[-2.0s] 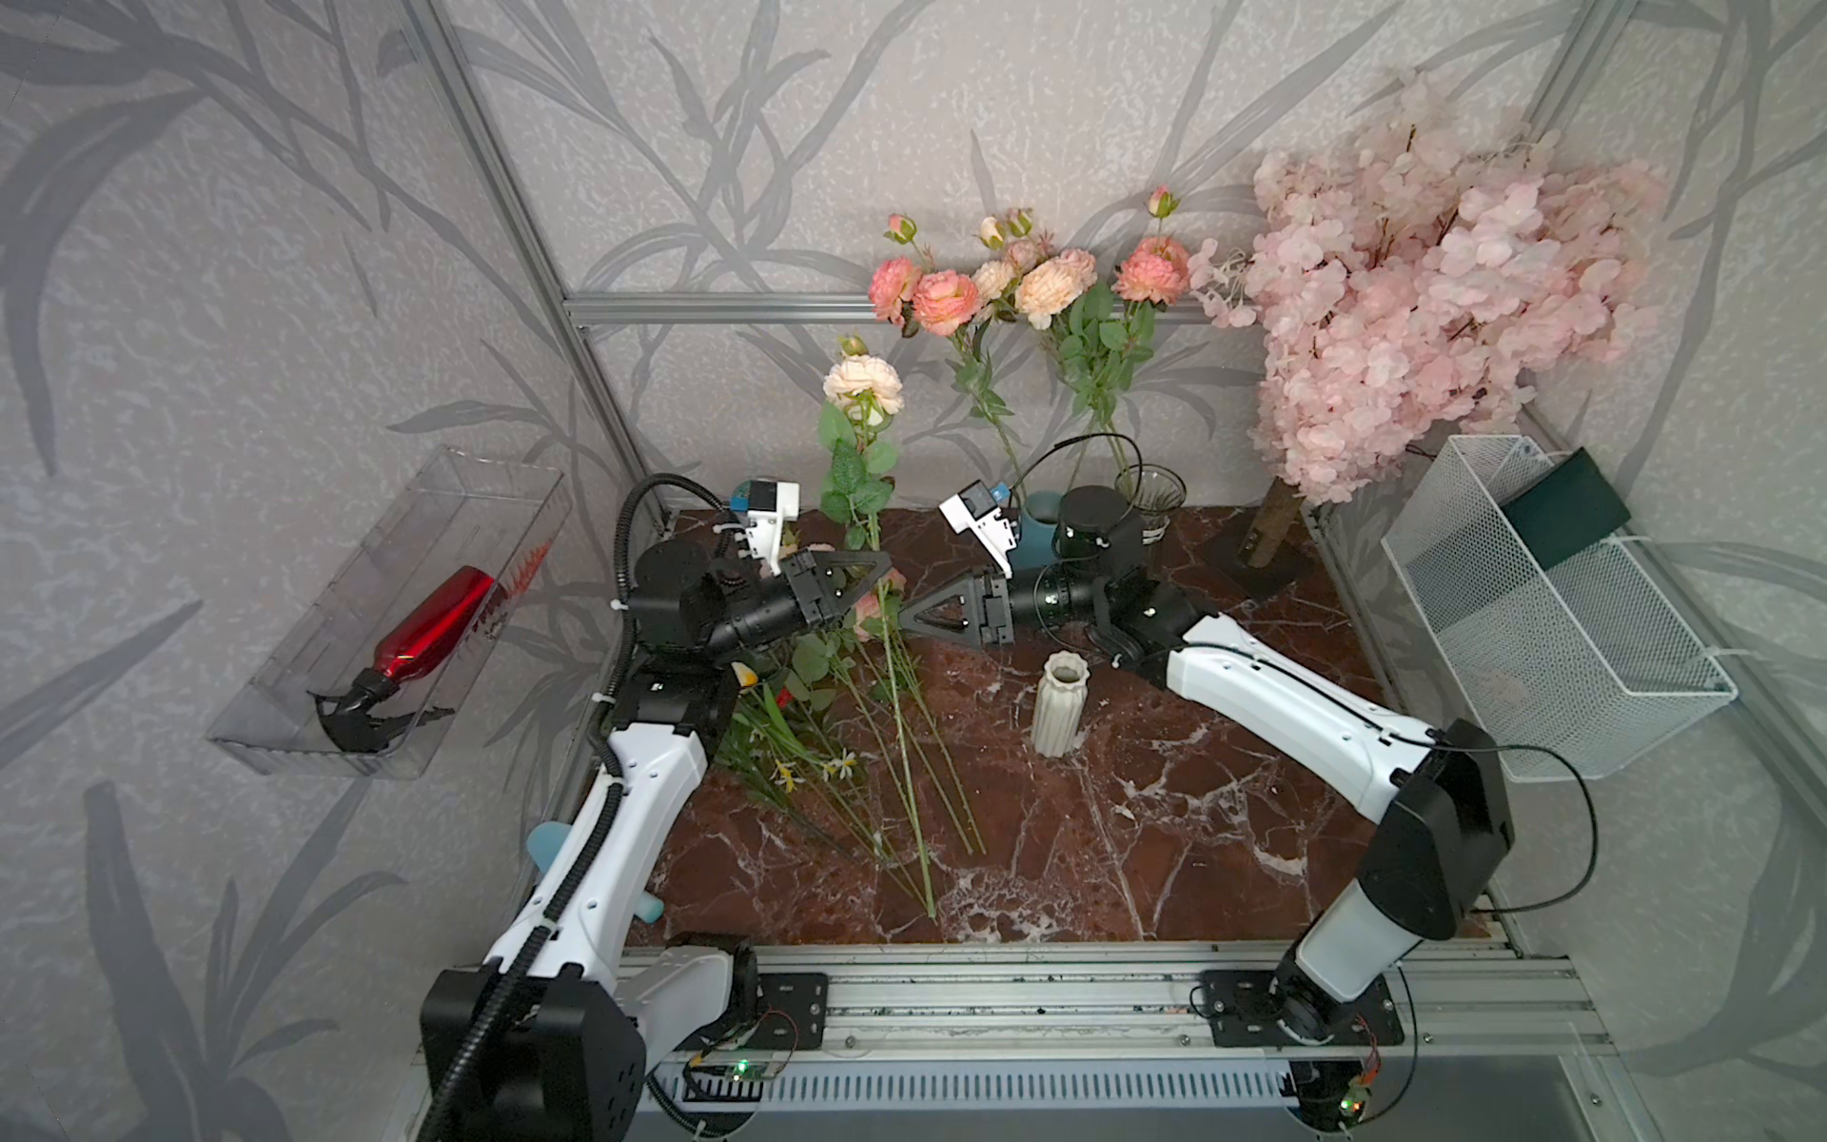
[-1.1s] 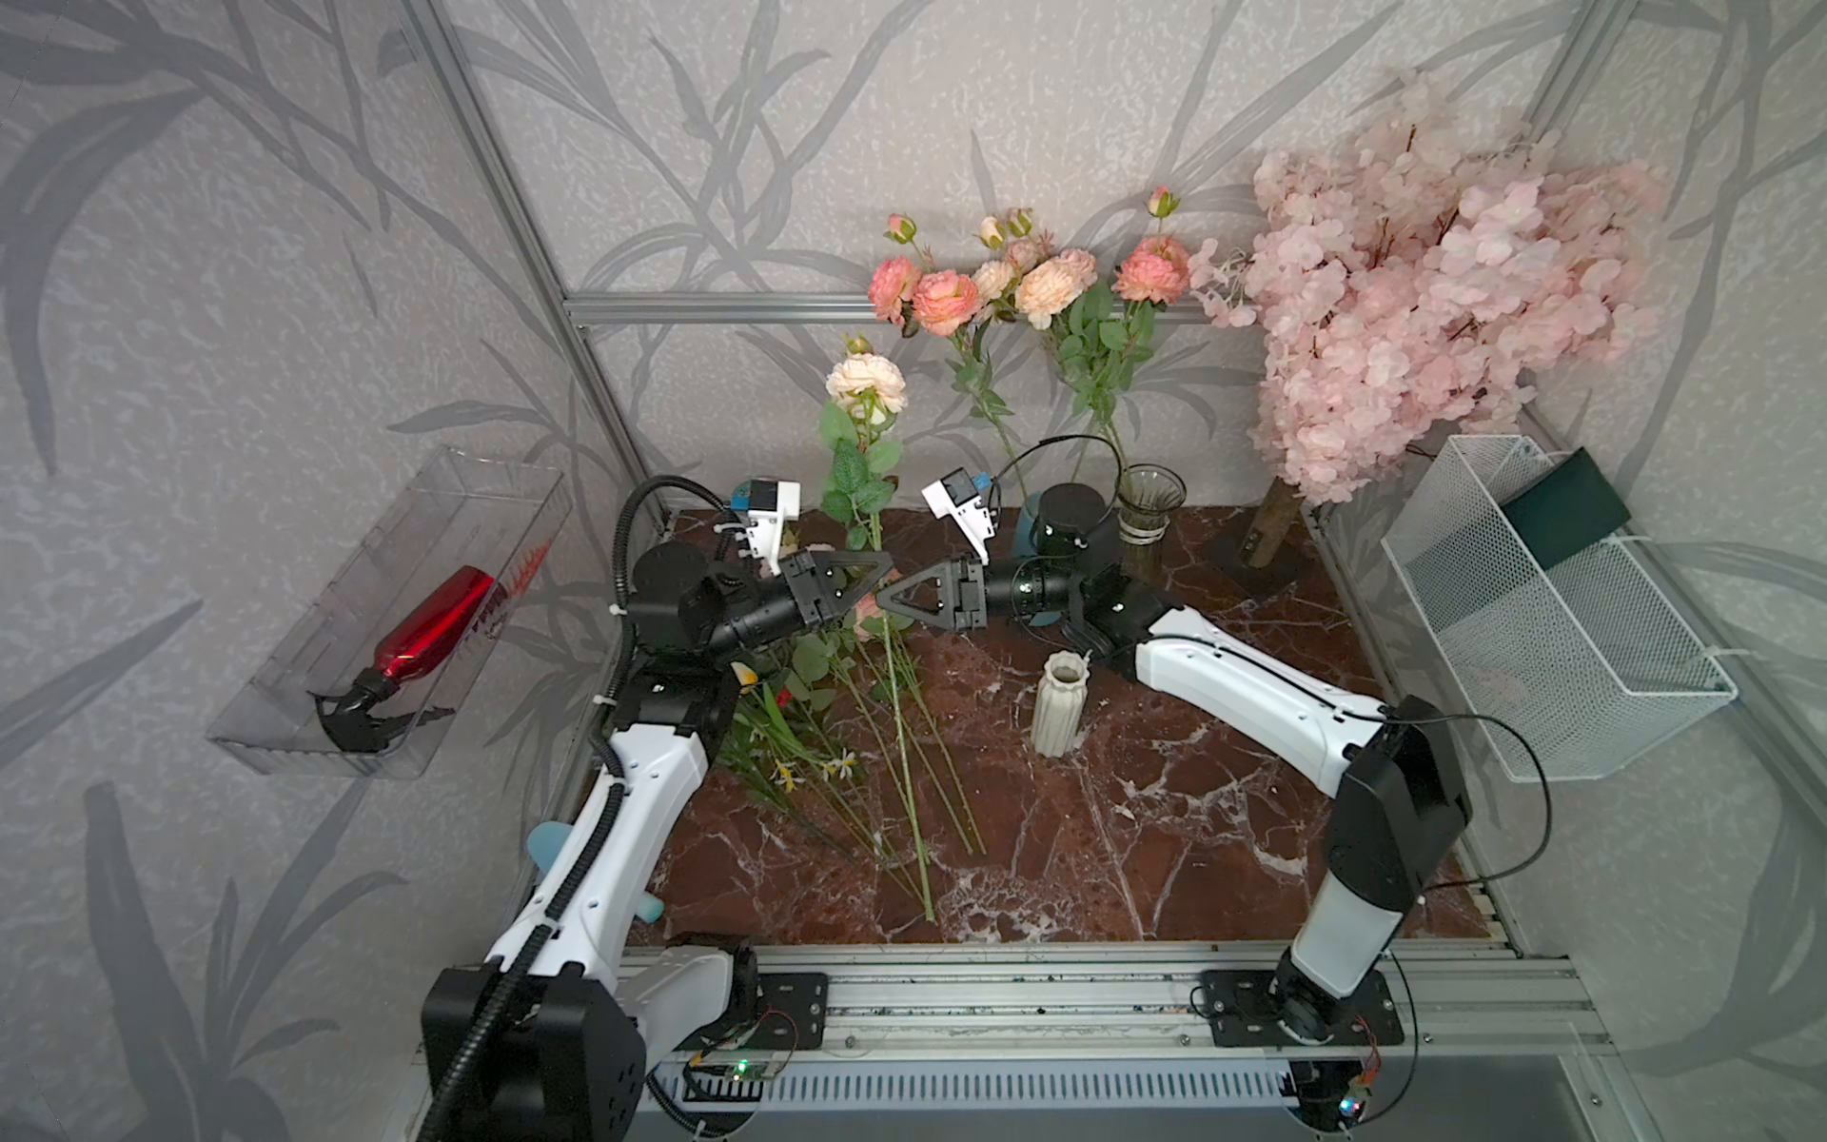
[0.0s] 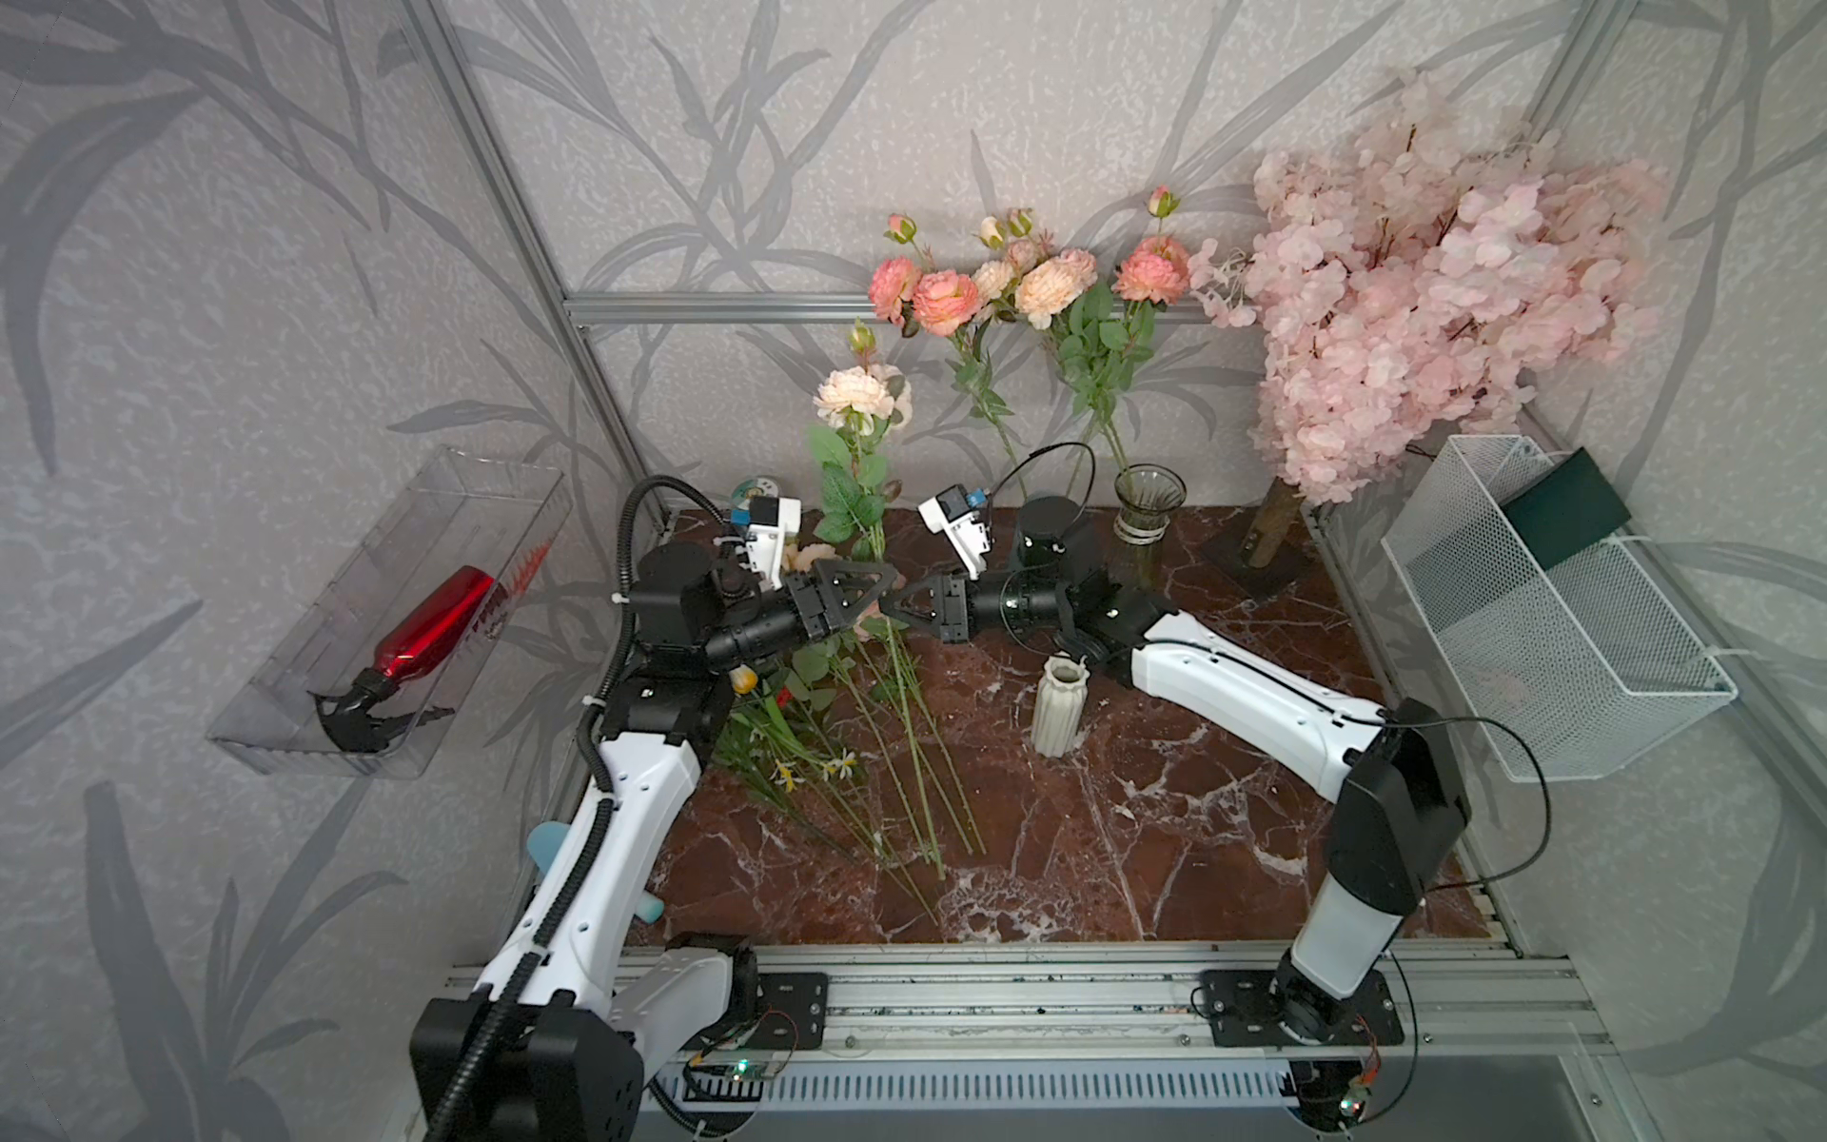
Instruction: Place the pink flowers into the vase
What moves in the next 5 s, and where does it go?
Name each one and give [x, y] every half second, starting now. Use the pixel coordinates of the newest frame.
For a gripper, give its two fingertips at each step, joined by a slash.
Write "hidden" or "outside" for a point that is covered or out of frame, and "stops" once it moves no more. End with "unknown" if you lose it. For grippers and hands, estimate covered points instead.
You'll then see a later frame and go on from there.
peach-cream rose stem: [873, 534] [856, 526] [833, 520] [849, 457] [867, 386] [933, 307] [1014, 250] [1065, 214] [1081, 199] [1090, 193] [1098, 194]
left gripper: [896, 568]/[902, 582] [850, 587]/[850, 609] [796, 620]/[796, 645] [777, 621]/[777, 647] stops
right gripper: [879, 600]/[879, 605] [869, 608]/[869, 613] [859, 614]/[859, 620] [863, 571]/[863, 577] [883, 524]/[882, 529] [945, 448]/[941, 452] [1005, 384]/[1000, 387] [1039, 352]/[1033, 355] [1049, 332]/[1043, 335] [1055, 321]/[1049, 324] [1059, 320]/[1053, 323]

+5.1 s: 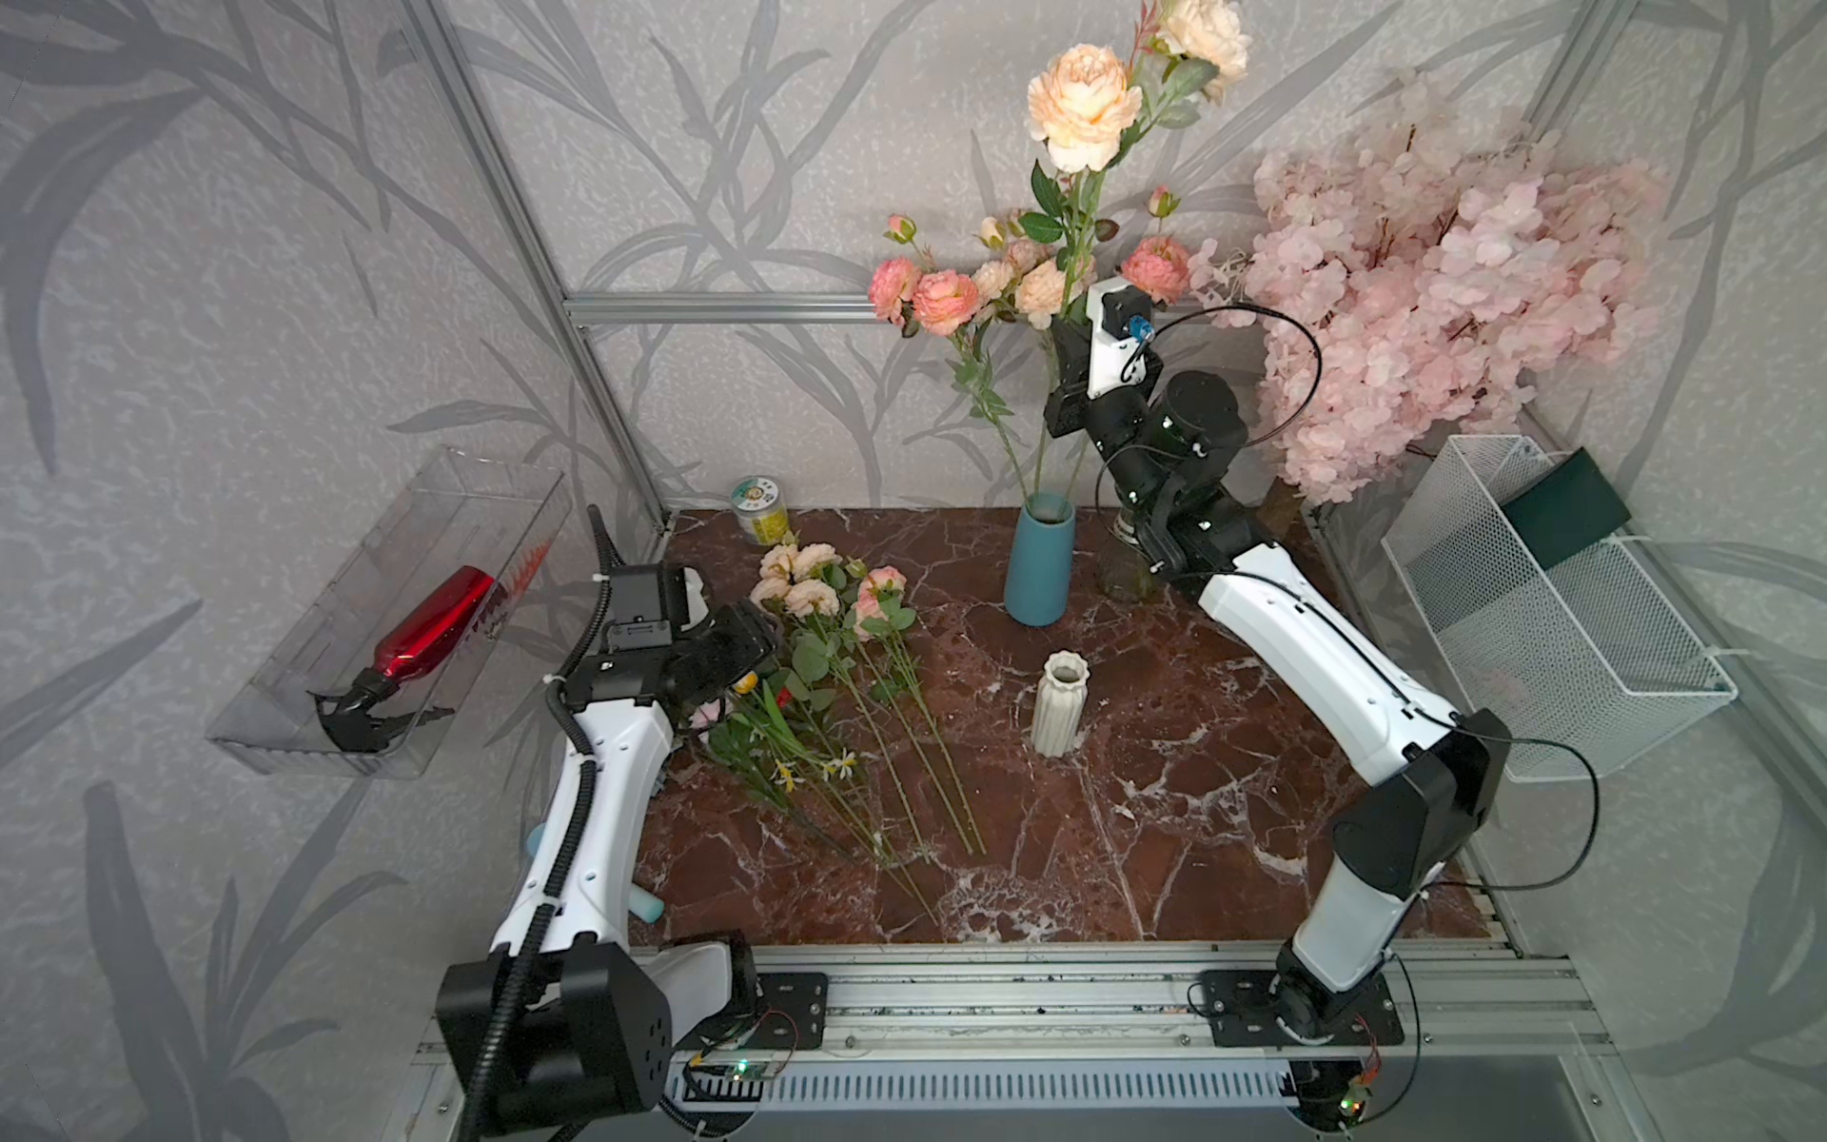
peach-cream rose stem: [1099, 194] [1079, 200] [1073, 216] [1065, 240] [1056, 268] [1056, 285] [1056, 302] [1058, 321] [1052, 341] [1048, 355] [1046, 357]
right gripper: [1059, 320]/[1053, 323] [1053, 331]/[1048, 334] [1055, 343]/[1050, 346] [1053, 357]/[1048, 360] [1051, 377]/[1045, 380] [1053, 391]/[1048, 394] [1051, 405]/[1046, 408] [1053, 420]/[1047, 423] [1049, 434]/[1043, 437] [1048, 444]/[1040, 447] [1051, 453]/[1036, 459]

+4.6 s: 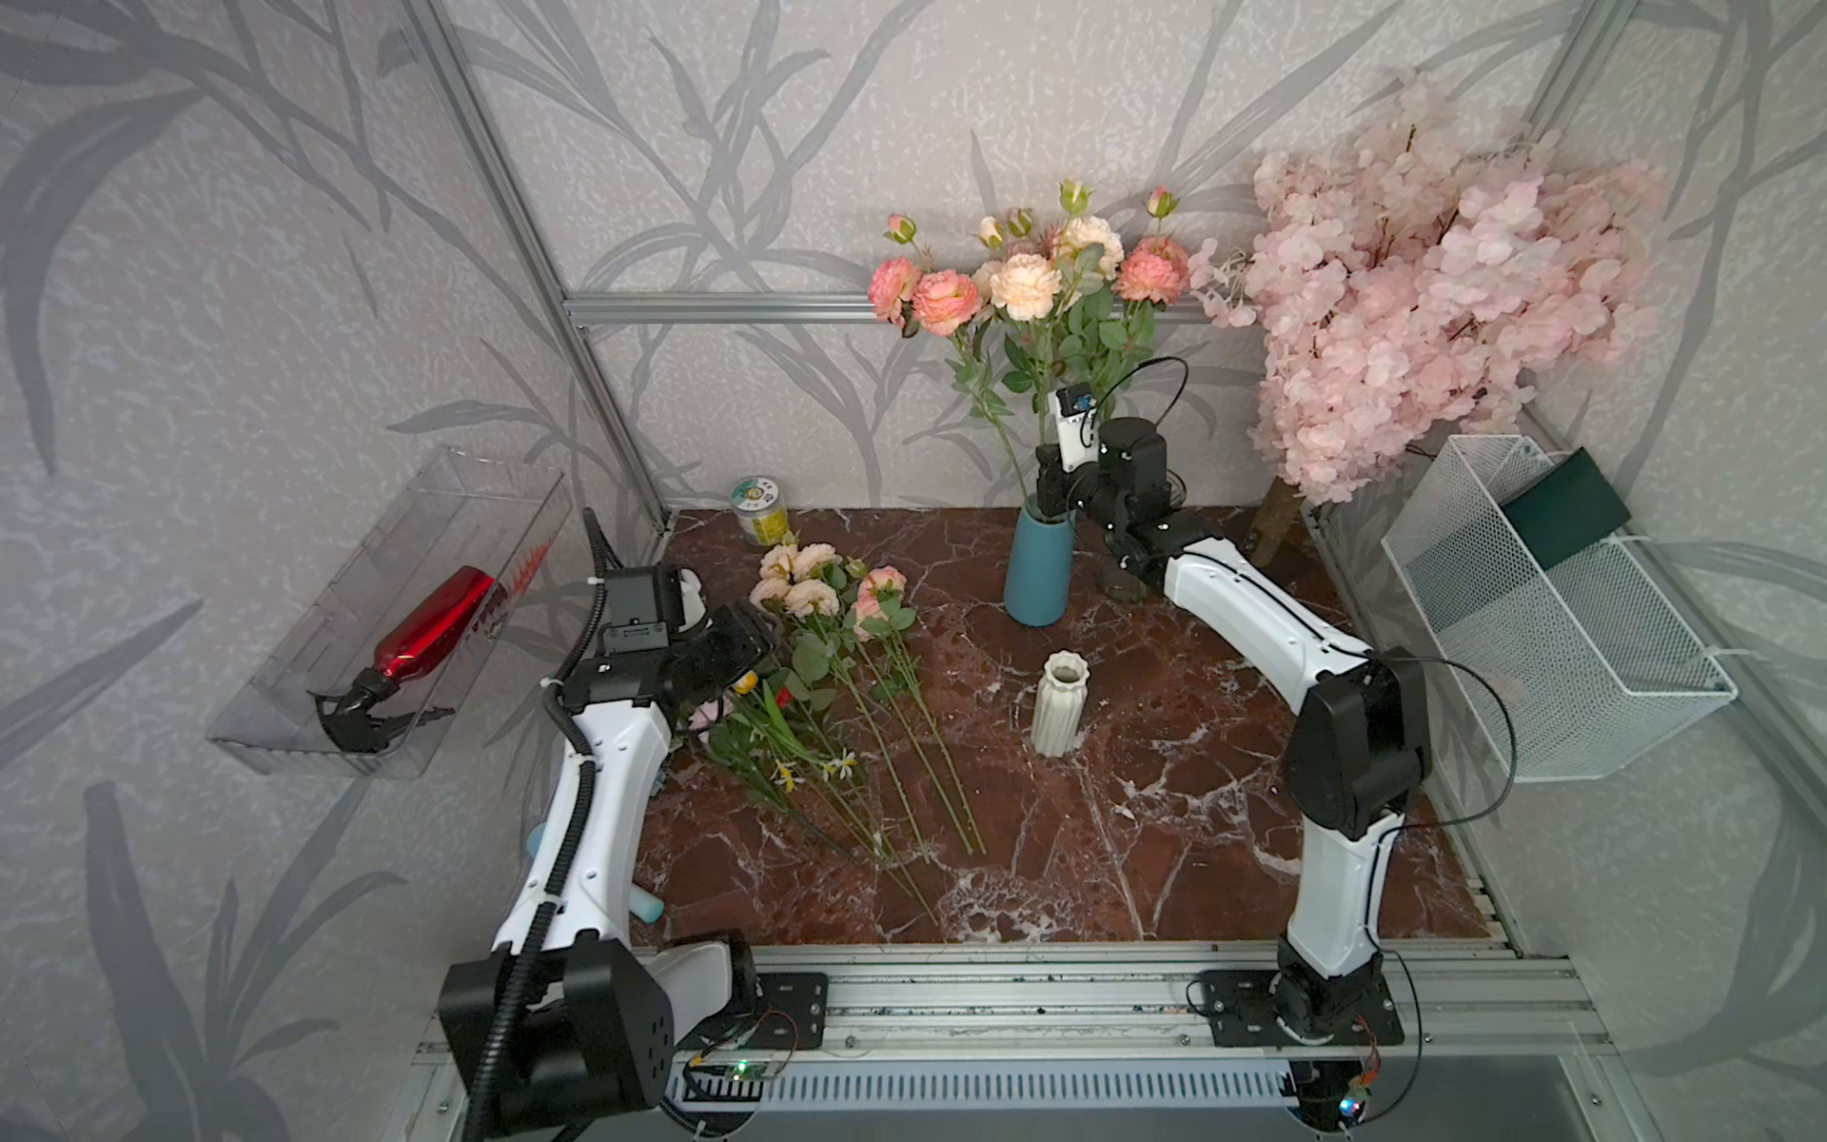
left gripper: [771, 625]/[771, 651] [771, 625]/[771, 651] [771, 625]/[771, 651] [769, 628]/[769, 654] [765, 632]/[765, 658] [787, 636]/[785, 664] [846, 637]/[834, 667] [873, 637]/[853, 668] [848, 625]/[827, 656] [817, 623]/[798, 653] [801, 632]/[784, 660]
right gripper: [1048, 445]/[1039, 448] [1052, 454]/[1035, 461] [1055, 464]/[1031, 474] [1068, 488]/[1043, 501] [1088, 528]/[1066, 542] [1110, 570]/[1092, 589] [1118, 593]/[1101, 615] [1125, 602]/[1108, 625] [1063, 612]/[1049, 637] [959, 645]/[942, 668] [877, 682]/[851, 702]

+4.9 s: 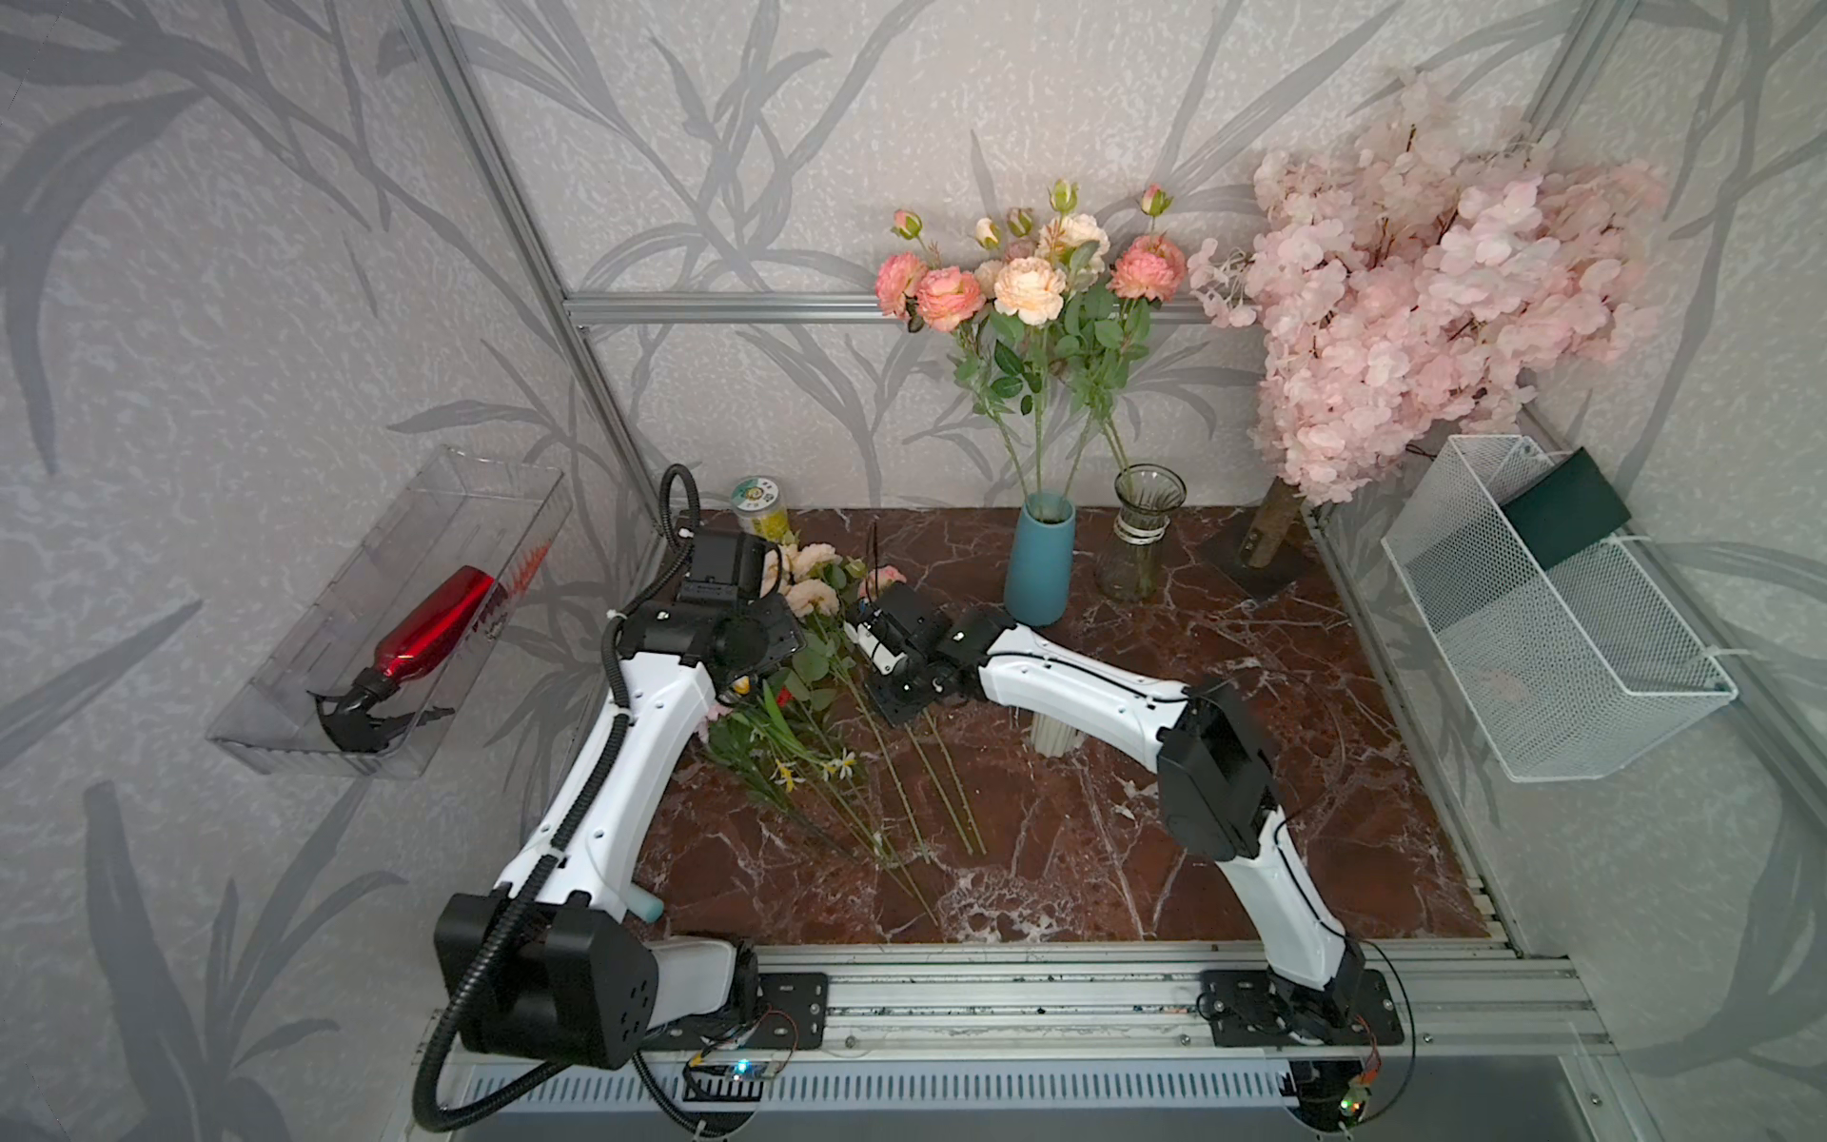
short pale pink rose stem: [839, 679] [839, 679] [839, 679] [843, 668] [852, 638] [897, 583] [926, 596] [937, 621] stops
left gripper: [802, 631]/[785, 660] [796, 635]/[781, 664] [790, 640]/[776, 668] [788, 642]/[774, 671] [788, 642]/[774, 671] [788, 642]/[774, 671] [788, 642]/[774, 671] [803, 642]/[787, 671] [827, 642]/[808, 672] [854, 646]/[832, 676] [874, 656]/[850, 683]
right gripper: [879, 682]/[854, 702] [868, 682]/[843, 701] [856, 683]/[834, 699] [854, 678]/[847, 686] [864, 654]/[858, 660] [910, 606]/[904, 612] [932, 611]/[927, 617] [941, 624]/[925, 635] [950, 612]/[926, 629] [988, 614]/[967, 633] [1054, 645]/[1038, 669]

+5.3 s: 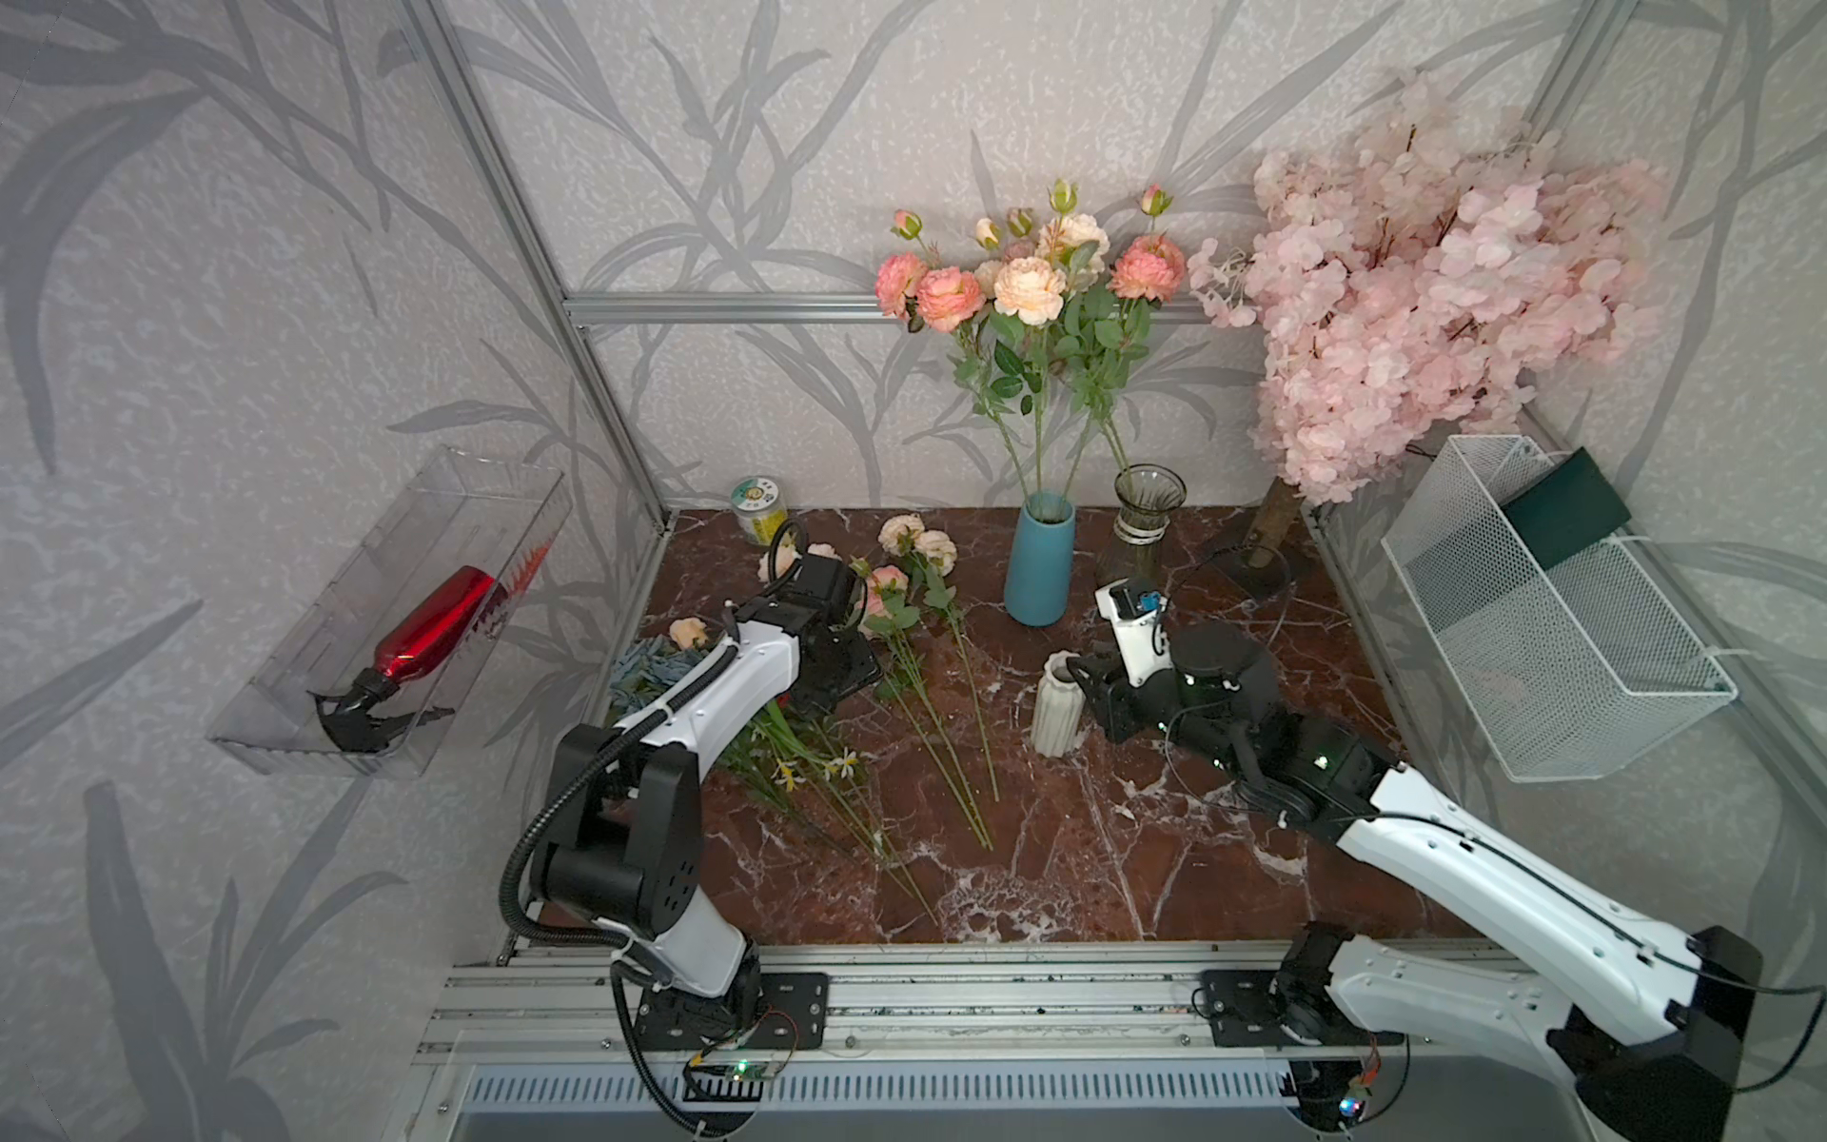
long cream-pink rose stem: [868, 654] [868, 654] [868, 654] [868, 654] [868, 654] [868, 654] [868, 654] [865, 655] [859, 652] [850, 640] [844, 625]
left gripper: [879, 662]/[854, 688] [888, 660]/[862, 685] [888, 642]/[859, 668] [885, 642]/[856, 668] [889, 641]/[860, 665] [889, 641]/[863, 662] [884, 646]/[868, 660] [878, 652]/[872, 658] [875, 649]/[869, 654] [866, 640]/[860, 646] [858, 632]/[852, 637]

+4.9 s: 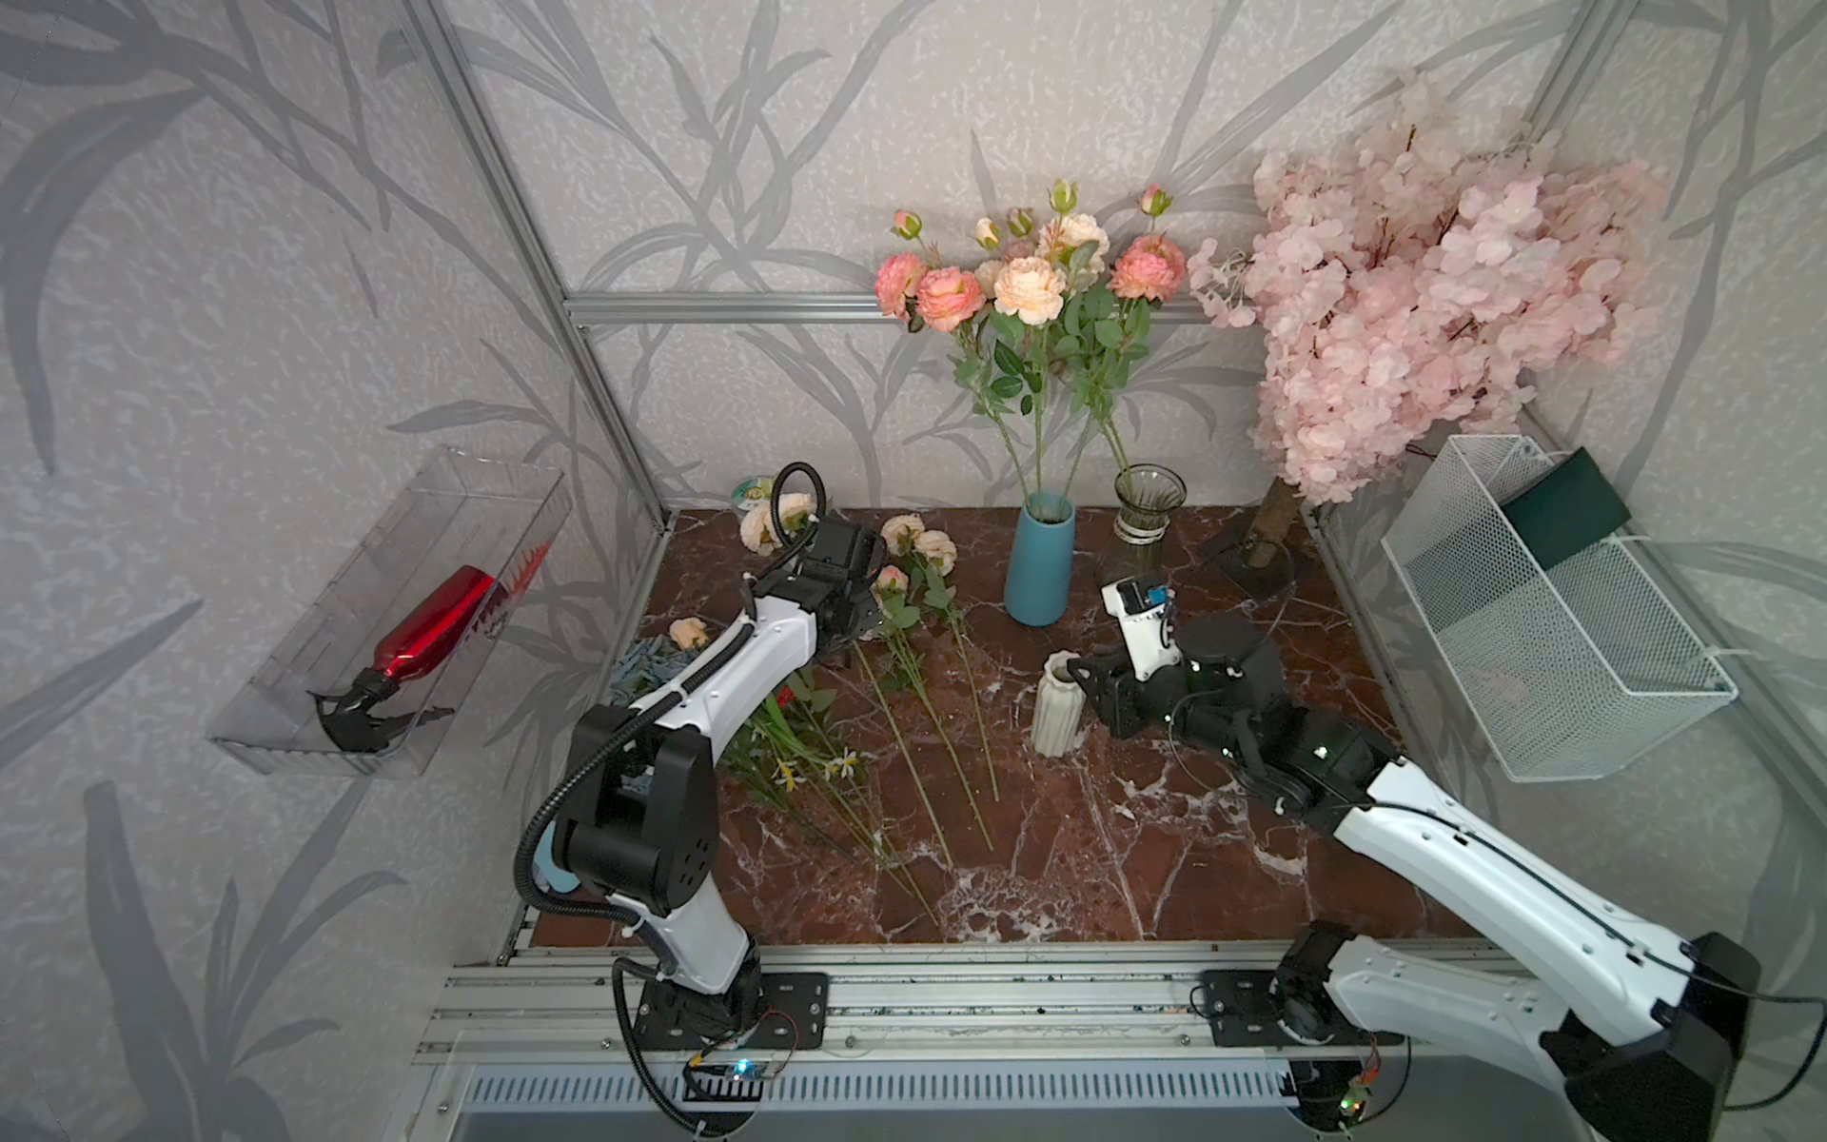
long cream-pink rose stem: [842, 628] [854, 614] [905, 577] [896, 568] [897, 567] [898, 566] [897, 567] [904, 561] [917, 552] [953, 507] [1054, 447]
left gripper: [856, 634]/[851, 640] [865, 622]/[859, 628] [911, 588]/[911, 594] [905, 589]/[905, 594] [905, 594]/[905, 600] [904, 594]/[904, 600] [903, 594]/[903, 600] [907, 593]/[907, 602] [912, 592]/[914, 608] [869, 605]/[872, 628] [832, 617]/[834, 643]
right gripper: [1076, 654]/[1062, 679] [1042, 654]/[1033, 679] [971, 620]/[965, 642] [938, 583]/[933, 602] [909, 559]/[906, 576] [898, 553]/[895, 569] [889, 551]/[888, 562] [893, 551]/[893, 557] [908, 551]/[908, 557] [939, 553]/[939, 558] [1021, 526]/[1020, 532]

